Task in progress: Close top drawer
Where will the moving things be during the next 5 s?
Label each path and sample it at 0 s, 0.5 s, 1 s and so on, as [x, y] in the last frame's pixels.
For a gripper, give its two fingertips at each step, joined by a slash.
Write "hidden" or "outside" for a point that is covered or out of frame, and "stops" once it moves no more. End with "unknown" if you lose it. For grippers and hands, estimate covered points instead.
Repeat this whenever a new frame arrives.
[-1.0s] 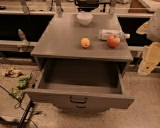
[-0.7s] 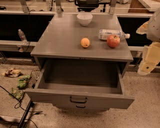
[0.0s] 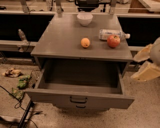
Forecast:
gray drawer with black handle: [80, 83] [80, 83] [80, 83] [80, 83] [80, 83] [80, 83] [80, 83] [80, 83] [80, 83] [80, 81] [81, 75]
robot gripper with yellow fingers: [134, 59]/[131, 78] [133, 83]/[133, 88] [131, 93]/[132, 96] [120, 103]/[120, 105] [113, 108]/[113, 110] [108, 110]/[108, 112] [108, 110]/[108, 113] [110, 109]/[109, 112] [110, 109]/[110, 111] [111, 105]/[110, 108] [108, 100]/[107, 102]

